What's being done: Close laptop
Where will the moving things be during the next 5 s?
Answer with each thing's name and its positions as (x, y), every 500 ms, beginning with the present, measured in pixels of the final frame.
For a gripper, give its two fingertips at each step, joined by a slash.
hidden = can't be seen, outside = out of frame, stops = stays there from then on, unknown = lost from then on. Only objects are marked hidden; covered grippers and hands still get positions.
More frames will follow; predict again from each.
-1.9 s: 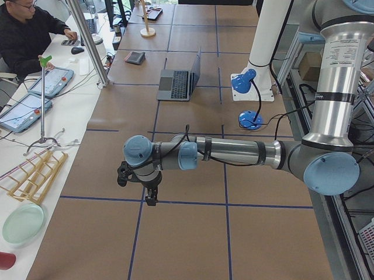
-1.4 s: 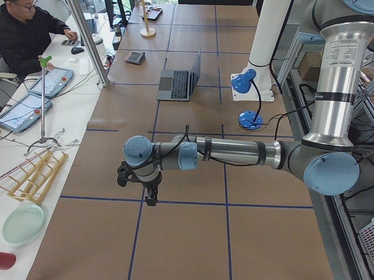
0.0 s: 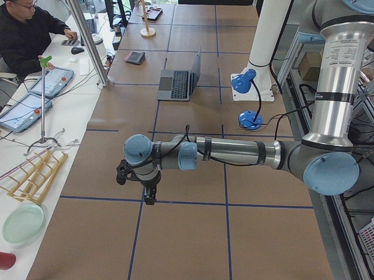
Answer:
left gripper: (150, 205)/(150, 202) (153, 169)/(154, 167) (156, 133)/(157, 132) (171, 100)/(172, 98) (187, 78)/(187, 77) (198, 74)/(198, 73) (209, 70)/(209, 69) (216, 68)/(216, 67) (213, 70)/(213, 68) (211, 72)/(211, 70) (203, 71)/(203, 69)
right gripper: outside outside outside outside outside outside outside (210, 37)/(210, 36) (210, 47)/(210, 45) (210, 56)/(210, 54) (203, 56)/(203, 54)

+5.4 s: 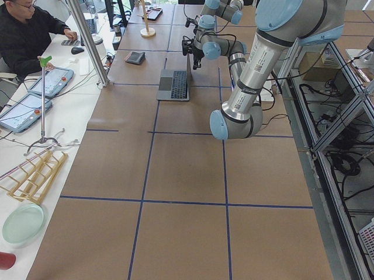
left gripper: (195, 69)/(195, 68) (184, 70)/(184, 69) (177, 74)/(177, 72) (171, 78)/(171, 76) (165, 82)/(165, 80) (163, 87)/(163, 85) (162, 92)/(162, 90) (161, 91)/(161, 89) (160, 90)/(160, 88) (157, 101)/(157, 99) (152, 131)/(152, 129)
right gripper: (196, 54)/(196, 52) (185, 54)/(185, 52) (178, 57)/(178, 56) (173, 61)/(173, 59) (167, 65)/(167, 63) (162, 60)/(162, 58) (158, 54)/(158, 52) (158, 46)/(158, 44) (158, 38)/(158, 36) (158, 33)/(158, 31) outside

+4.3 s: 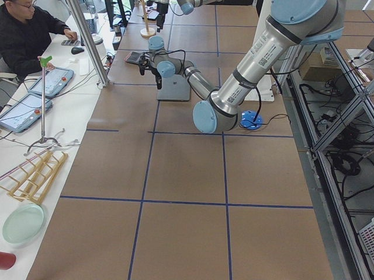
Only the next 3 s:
left gripper: (159, 89)/(159, 87) (154, 120)/(154, 118) (149, 150)/(149, 148) (148, 173)/(148, 171) (151, 190)/(151, 188) (153, 202)/(153, 200) (152, 202)/(153, 200)

